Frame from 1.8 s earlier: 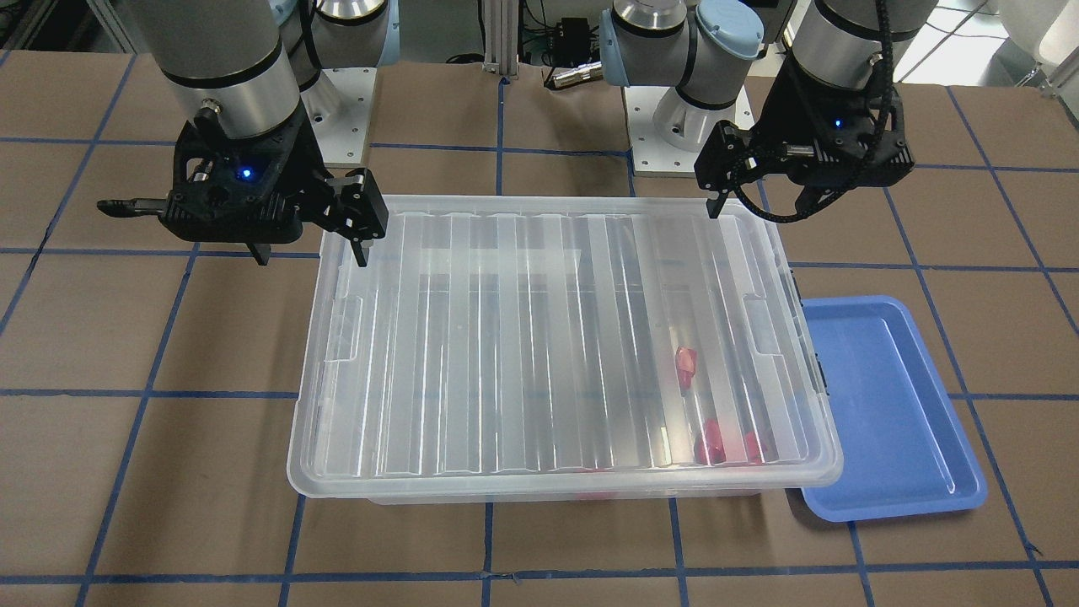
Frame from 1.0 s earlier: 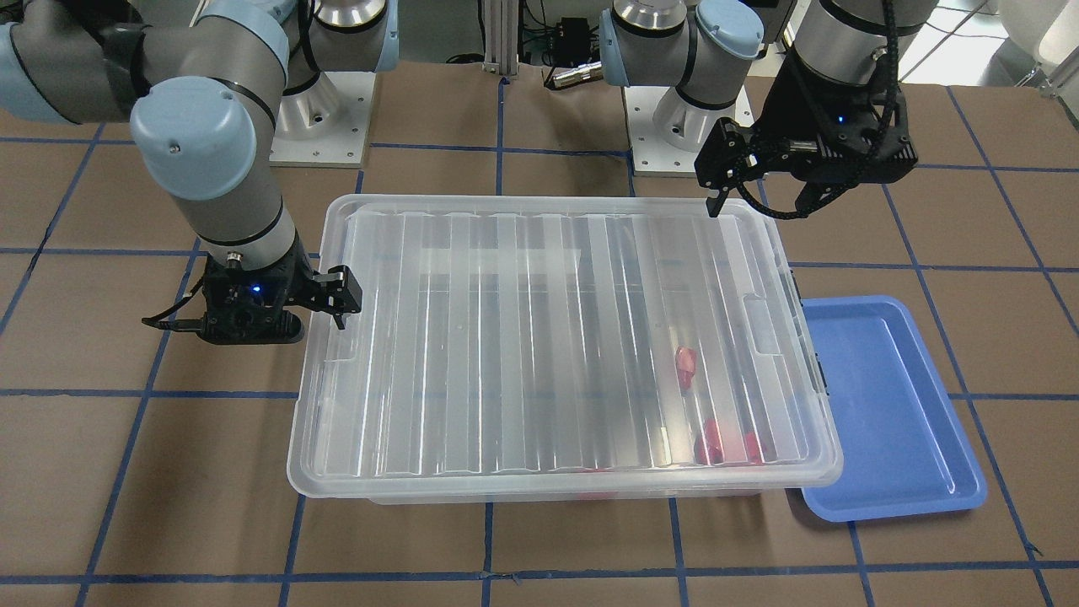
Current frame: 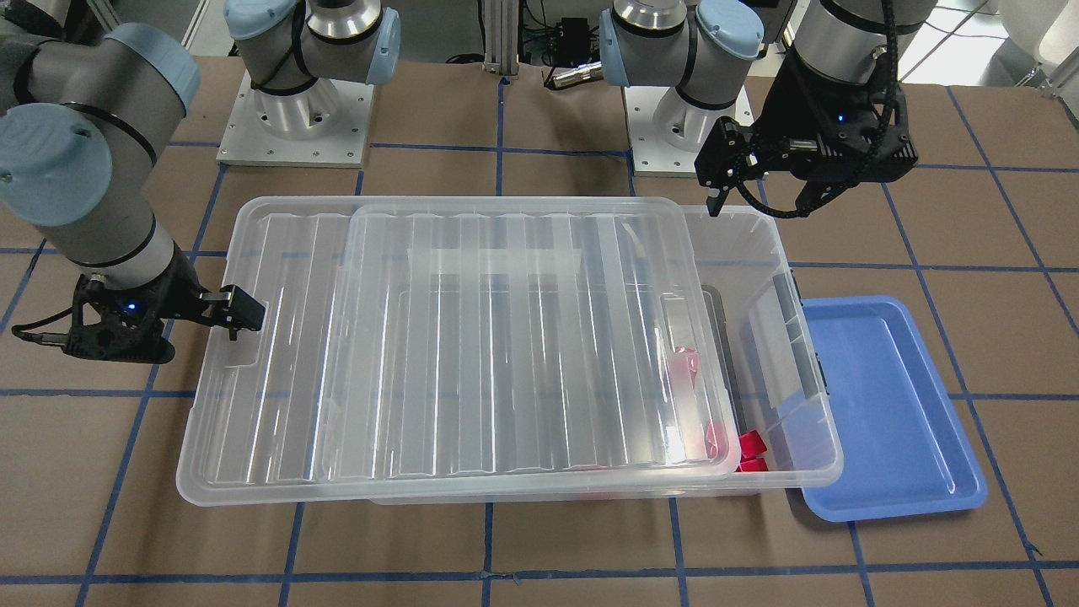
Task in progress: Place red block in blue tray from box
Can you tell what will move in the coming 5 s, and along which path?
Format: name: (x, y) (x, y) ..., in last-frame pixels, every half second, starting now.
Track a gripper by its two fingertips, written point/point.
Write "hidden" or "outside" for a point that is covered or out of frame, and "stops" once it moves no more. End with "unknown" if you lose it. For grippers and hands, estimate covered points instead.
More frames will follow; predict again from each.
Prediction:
clear plastic box lid: (460, 342) (433, 341) (407, 339) (380, 337) stops
robot's left gripper: (796, 212)/(715, 210) (789, 214)/(708, 212) (778, 234)/(700, 229) (749, 267)/(679, 255) (721, 300)/(659, 283) (704, 319)/(647, 302) (714, 326)/(658, 312) (711, 334)/(655, 324) (706, 352)/(654, 343) (699, 365)/(660, 358) (699, 371)/(660, 366)
robot's right gripper: (234, 337)/(158, 332) (189, 332)/(114, 322) (159, 326)/(83, 316) (144, 310)/(66, 301) (224, 242)/(129, 243) (331, 219)/(240, 223) stops

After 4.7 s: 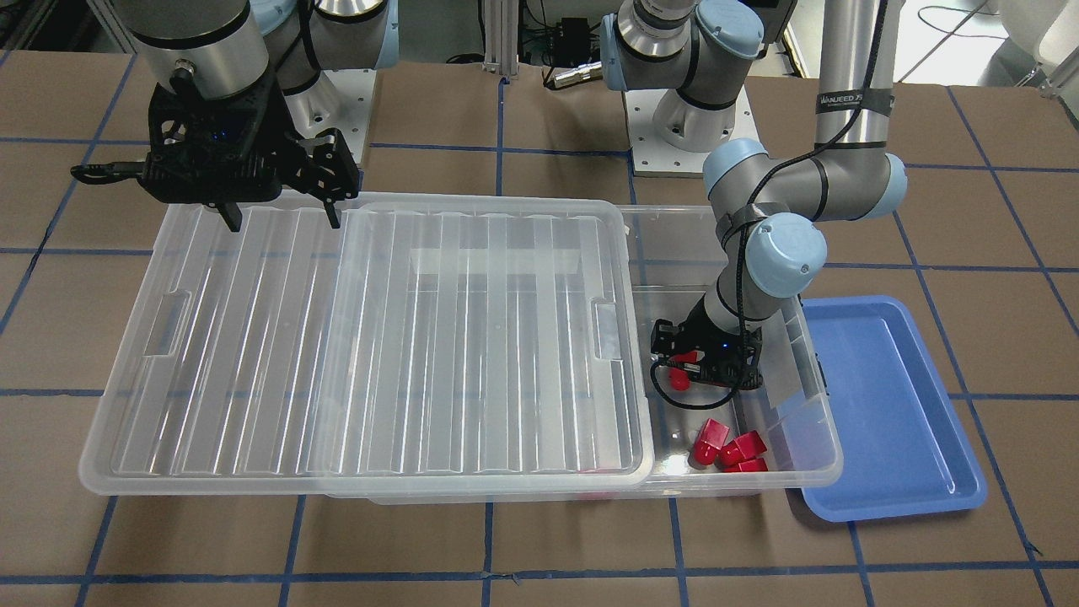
clear plastic box lid: (379, 337) (379, 337) (379, 337) (379, 337) (379, 337) (379, 337) (379, 337) (427, 338) (477, 339) (507, 339) (530, 339)
red block: (683, 368) (681, 371) (720, 350) (764, 328) (807, 315) (846, 354) (885, 393) (877, 395) (867, 396) stops
robot's left gripper: (700, 368)/(660, 361) (696, 371)/(661, 366) (695, 365)/(674, 362) (726, 328)/(702, 324) (817, 307)/(790, 304) (902, 328)/(876, 324) (893, 388)/(871, 384) (877, 398)/(851, 394) (936, 357)/(875, 344) (902, 293)/(821, 279) (784, 252)/(699, 250)
robot's right gripper: (332, 220)/(241, 223) (331, 221)/(241, 224) (329, 221)/(238, 223) (329, 221)/(238, 223) (256, 235)/(164, 234) (80, 258)/outside (86, 299)/(10, 300) (138, 305)/(66, 309) (227, 310)/(152, 319) (284, 310)/(208, 323) (300, 310)/(225, 323)

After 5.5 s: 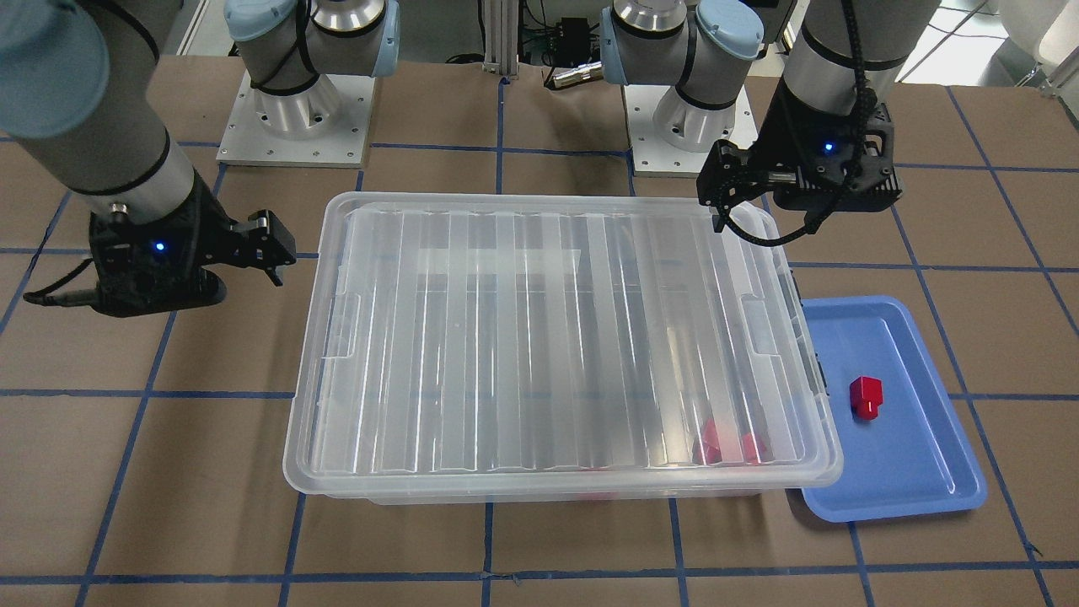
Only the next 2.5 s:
robot's left gripper: (803, 228)/(719, 226) (817, 223)/(733, 220) (821, 220)/(736, 217) stops
robot's right gripper: (276, 276)/(189, 289) (320, 212)/(222, 216) (333, 208)/(240, 211) stops

